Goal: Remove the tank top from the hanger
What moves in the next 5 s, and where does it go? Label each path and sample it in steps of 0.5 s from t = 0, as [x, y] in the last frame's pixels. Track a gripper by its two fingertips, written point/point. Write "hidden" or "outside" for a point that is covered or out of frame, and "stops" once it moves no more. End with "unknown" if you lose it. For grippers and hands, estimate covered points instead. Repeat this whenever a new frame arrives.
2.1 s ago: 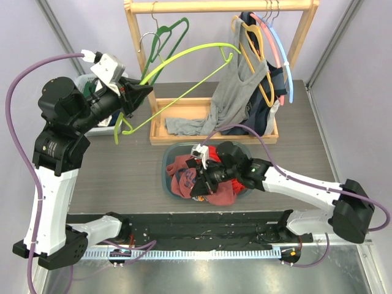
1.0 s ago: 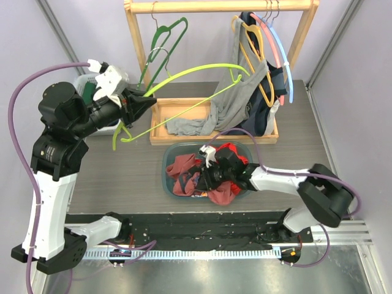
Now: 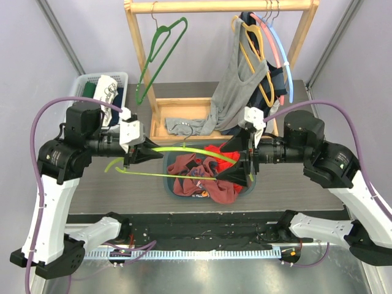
lime green hanger: [181, 161] [181, 167] [183, 165] [192, 160] [204, 142] [207, 108] [208, 80] [204, 68] [201, 56] [193, 54] [185, 53]
robot's left gripper: [163, 152]/[163, 155] [164, 159]/[163, 163] [165, 152]/[165, 155] [170, 139]/[170, 149] [160, 102]/[171, 129] [135, 89]/[159, 106] [133, 99]/[156, 115] [132, 103]/[156, 118] [133, 104]/[156, 119] [134, 110]/[157, 124] [132, 113]/[154, 127]
robot's right gripper: [217, 175]/[221, 150] [213, 174]/[217, 152] [214, 168]/[215, 165] [219, 167]/[219, 163] [247, 150]/[249, 146] [236, 111]/[240, 109] [214, 81]/[218, 80] [209, 68]/[213, 67] [206, 60]/[210, 58] [195, 56]/[199, 55] [188, 54]/[192, 53]

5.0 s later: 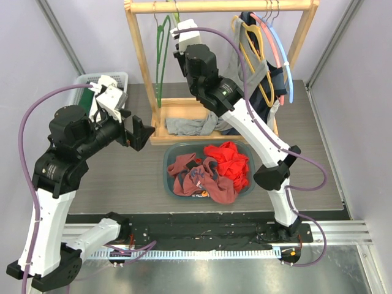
lime green hanger: [185, 53] [181, 54] [180, 55] [179, 56] [173, 53] [174, 51] [172, 50] [173, 51] [175, 53] stops
yellow hanger: [254, 58] [254, 58] [254, 58] [254, 58] [254, 58] [254, 58] [254, 58] [254, 58] [254, 58] [253, 58] [243, 56]
robot's right gripper: [188, 54]/[192, 52] [181, 56]/[185, 55] [173, 63]/[190, 57] [224, 57]/[254, 50] [256, 60]/[283, 58] [259, 64]/[281, 65] [262, 58]/[284, 58] [246, 60]/[267, 57] [248, 65]/[270, 63] [247, 73]/[269, 72] [249, 73]/[251, 73]

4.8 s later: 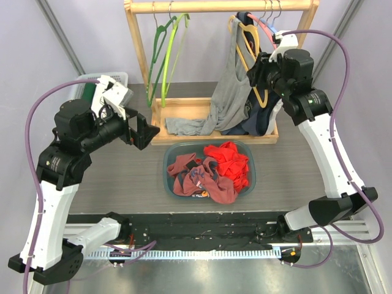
yellow hanger: [250, 58] [233, 54] [228, 50] [234, 56] [259, 40] [297, 19] [291, 22] [246, 29] [232, 61] [217, 105] [207, 133]
gray tank top: [224, 95] [216, 94] [209, 91] [212, 86] [230, 69] [250, 72] [238, 87] [214, 84] [210, 102] [208, 133] [203, 154]
robot's left gripper: [138, 112]/[159, 128] [138, 113]/[159, 128] [138, 113]/[159, 128] [138, 113]/[159, 128] [139, 113]/[160, 129] [138, 114]/[158, 130] [137, 114]/[158, 131] [137, 114]/[158, 131] [137, 113]/[158, 131] [138, 119]/[154, 147] [149, 114]/[159, 148]
robot's right gripper: [249, 73]/[259, 72] [243, 72]/[244, 72] [231, 62]/[232, 62] [244, 73]/[246, 72] [274, 74]/[276, 72] [304, 58]/[306, 56] [296, 61]/[298, 59] [259, 51]/[261, 49] [260, 105]/[261, 103] [254, 128]/[255, 126] [235, 147]/[236, 146]

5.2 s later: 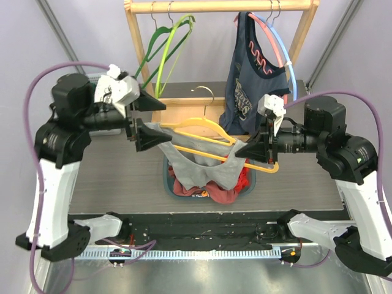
yellow hanger: [204, 142] [201, 146] [199, 147] [197, 146] [191, 136] [188, 133] stops
robot's left gripper: [166, 108]/[172, 137] [174, 127]/[171, 149] [176, 133]/[175, 153] [178, 142]/[177, 146] [176, 140]/[176, 141] [174, 133]/[174, 134] stops
robot's right gripper: [236, 153]/[237, 151] [233, 157]/[233, 155] [232, 156]/[232, 154] [231, 152]/[231, 151] [227, 143]/[232, 133] [249, 130]/[259, 119] [227, 145]/[234, 138] [222, 134]/[225, 131] [227, 140]/[233, 134] [223, 140]/[230, 133] [224, 137]/[224, 137]

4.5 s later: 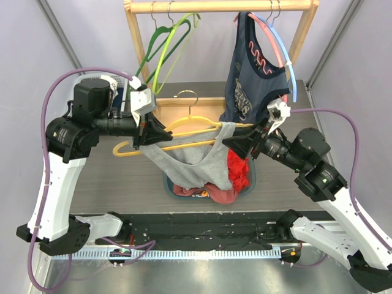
yellow hanger: [186, 133] [186, 134] [186, 134] [186, 135] [186, 136] [190, 131] [200, 124] [207, 129] [209, 140] [212, 152] [217, 157]
gray tank top: [195, 159] [196, 159] [199, 158] [205, 156] [205, 157] [199, 160] [195, 162] [193, 165] [193, 167] stops
robot's left gripper: [173, 136]/[173, 137] [173, 136]/[173, 137] [172, 137]/[172, 138] [172, 138]/[172, 138] [170, 138]/[170, 139] [171, 134]/[171, 135] [188, 120]/[188, 121] [189, 135]/[189, 136] [187, 152]/[187, 153] [194, 150]/[194, 151] [199, 145]/[198, 151]
robot's right gripper: [223, 140]/[230, 133] [224, 137]/[224, 137] [244, 131]/[244, 131] [263, 122]/[263, 122] [267, 127]/[267, 127] [248, 150]/[248, 150] [242, 161]/[259, 152] [249, 155]/[260, 132] [231, 158]/[237, 138] [225, 159]/[226, 151] [232, 154]/[232, 153]

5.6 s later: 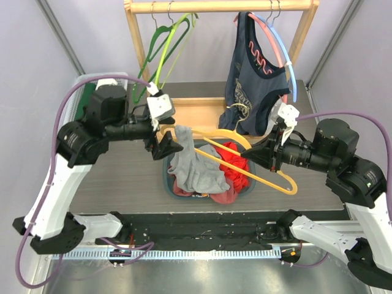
yellow hanger: [229, 154] [236, 158] [241, 155] [244, 154] [243, 154] [243, 154] [246, 156] [280, 163] [288, 163] [274, 164] [295, 154]
gray tank top: [196, 167] [197, 168] [197, 167] [198, 166] [198, 166] [198, 166] [198, 162] [201, 151] [204, 156] [205, 160] [202, 167]
robot's left gripper: [176, 123]/[184, 147] [180, 129]/[190, 148] [176, 124]/[189, 143] [172, 124]/[184, 144] [188, 134]/[197, 149] [194, 136]/[198, 142] [198, 123]/[199, 123] [194, 101]/[194, 101] [214, 116]/[214, 116] [210, 122]/[210, 122] [209, 142]/[209, 142]
robot's right gripper: [243, 152]/[243, 151] [246, 154]/[247, 153] [249, 152]/[249, 151] [254, 153]/[255, 152] [253, 151]/[253, 150] [252, 152]/[253, 151] [254, 152]/[254, 152] [295, 168]/[295, 167] [303, 167]/[304, 167] [275, 162]/[275, 162] [307, 153]/[308, 153]

